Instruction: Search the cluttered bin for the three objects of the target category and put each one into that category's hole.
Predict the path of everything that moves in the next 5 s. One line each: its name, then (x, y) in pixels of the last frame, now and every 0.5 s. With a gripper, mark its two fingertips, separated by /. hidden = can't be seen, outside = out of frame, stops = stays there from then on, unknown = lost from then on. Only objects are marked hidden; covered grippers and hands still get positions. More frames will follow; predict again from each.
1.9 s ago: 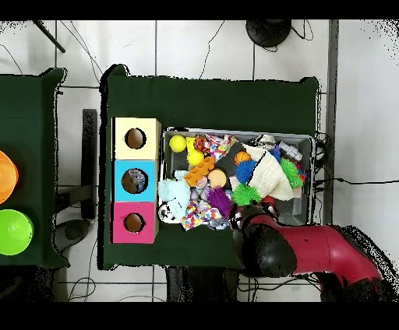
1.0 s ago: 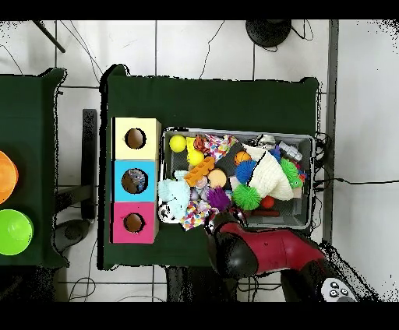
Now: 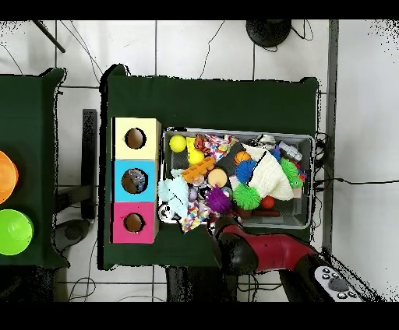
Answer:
polka-dot cloth: (198, 217) (204, 217) (208, 217) (207, 219) (200, 220) (185, 217) (168, 217) (166, 217) (171, 216) (177, 218) (181, 228)
purple spiky ball: (219, 200) (219, 199) (219, 199) (220, 200) (217, 202) (205, 202) (191, 203) (187, 203) (191, 203) (199, 205) (208, 206)
gripper: (215, 212)/(227, 209) (220, 211)/(226, 210) (224, 211)/(224, 211) (229, 211)/(229, 211) (219, 214)/(219, 214) (204, 212)/(204, 212) (189, 216)/(189, 216) (189, 215)/(189, 215) (198, 214)/(198, 214) (206, 218)/(206, 218) (205, 214)/(218, 212)

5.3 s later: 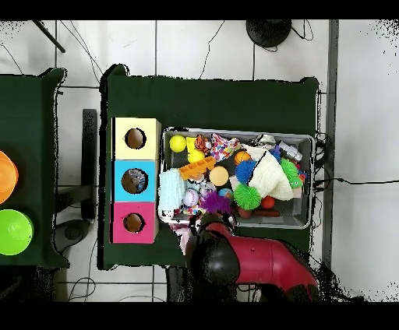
gripper: (207, 211)/(220, 209) (219, 208)/(233, 207) (267, 211)/(281, 213) (275, 212)/(290, 214) (255, 218)/(269, 218) (226, 230)/(239, 227) (203, 241)/(215, 237) (188, 248)/(200, 243) (186, 255)/(197, 251) (182, 257)/(194, 253) (182, 254)/(194, 250)

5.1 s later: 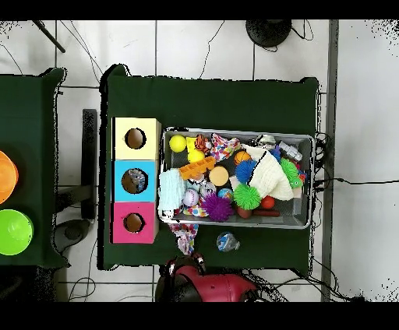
polka-dot cloth: (185, 238) (185, 238) (185, 237) (185, 236) (185, 235) (184, 235) (181, 235) (181, 235) (184, 235) (188, 234) (200, 232)
gripper: (183, 253)/(194, 250) (183, 251)/(195, 248) (182, 244)/(194, 241) (184, 236)/(196, 233) (185, 233)/(197, 230) (183, 231)/(194, 228) (177, 230)/(188, 227) (182, 229)/(182, 229) (182, 227)/(182, 227) (192, 223)/(192, 223) (204, 229)/(204, 229)

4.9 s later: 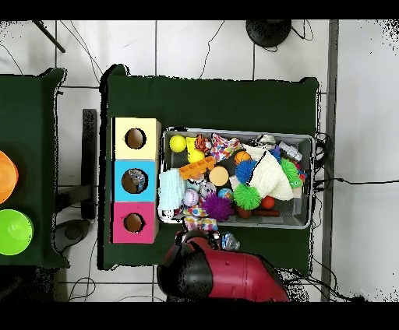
polka-dot cloth: (199, 232) (206, 234) (206, 217) (205, 200) (203, 189) (206, 182) stops
gripper: (204, 229)/(204, 229) (209, 236)/(209, 236) (207, 215)/(207, 215) (207, 194)/(207, 194) (206, 185)/(208, 184) (200, 181)/(215, 179) (202, 181)/(217, 180) (223, 194)/(238, 194) (249, 210)/(264, 211) (253, 222)/(266, 222) (238, 229)/(251, 226)

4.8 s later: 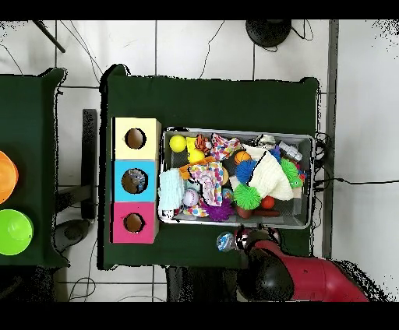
gripper: (248, 224)/(262, 223) (232, 232)/(244, 229) (222, 242)/(233, 239) (218, 249)/(229, 245) (215, 250)/(226, 247) (218, 246)/(228, 242) (225, 241)/(236, 238) (232, 238)/(243, 235) (231, 237)/(242, 234) (223, 235)/(234, 232) (223, 235)/(234, 232)

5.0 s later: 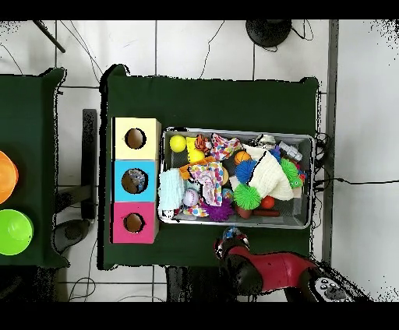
gripper: (223, 235)/(234, 232) (226, 231)/(236, 228) (228, 228)/(238, 224) (225, 228)/(236, 224) (215, 233)/(225, 229) (215, 235)/(225, 231) (221, 233)/(221, 233) (224, 231)/(224, 231) (225, 230)/(236, 226) (229, 229)/(240, 226) (235, 229)/(245, 226)

